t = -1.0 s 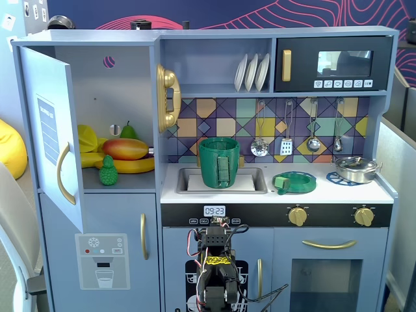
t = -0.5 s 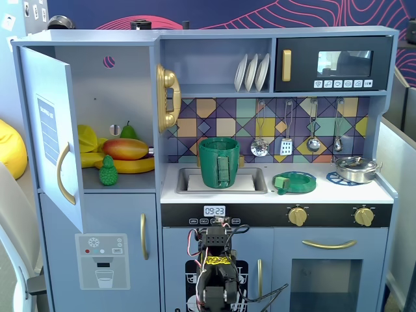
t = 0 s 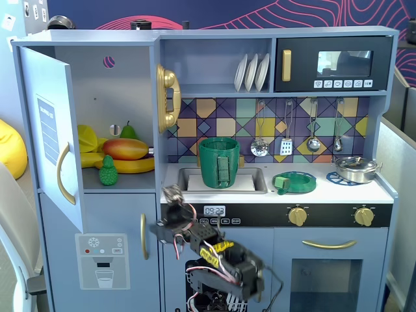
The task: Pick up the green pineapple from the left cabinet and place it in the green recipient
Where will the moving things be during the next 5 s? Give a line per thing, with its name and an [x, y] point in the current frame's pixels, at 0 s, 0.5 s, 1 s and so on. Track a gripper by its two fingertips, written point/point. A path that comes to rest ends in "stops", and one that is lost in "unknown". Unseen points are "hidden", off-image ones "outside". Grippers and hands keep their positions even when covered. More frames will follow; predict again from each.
green toy pineapple: [108, 172] [108, 172] [108, 172] [108, 172] [108, 172] [109, 172] [128, 167] [177, 150] hidden hidden hidden
gripper: [160, 221]/[160, 221] [129, 174]/[114, 180] [125, 162]/[100, 170] [123, 160]/[98, 167] [118, 163]/[93, 170] [110, 161]/[100, 165] [127, 156]/[122, 159] [183, 144]/[177, 147] [220, 117]/[213, 118] [223, 119]/[217, 120] [225, 120]/[199, 122]

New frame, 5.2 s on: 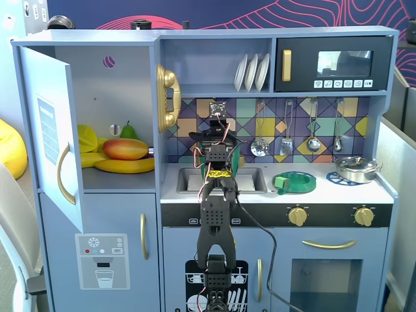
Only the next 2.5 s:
gripper: [225, 121]/[197, 123] [228, 158]/[197, 160] [228, 239]/[197, 239] [225, 282]/[203, 281] [225, 282]/[223, 282] unknown

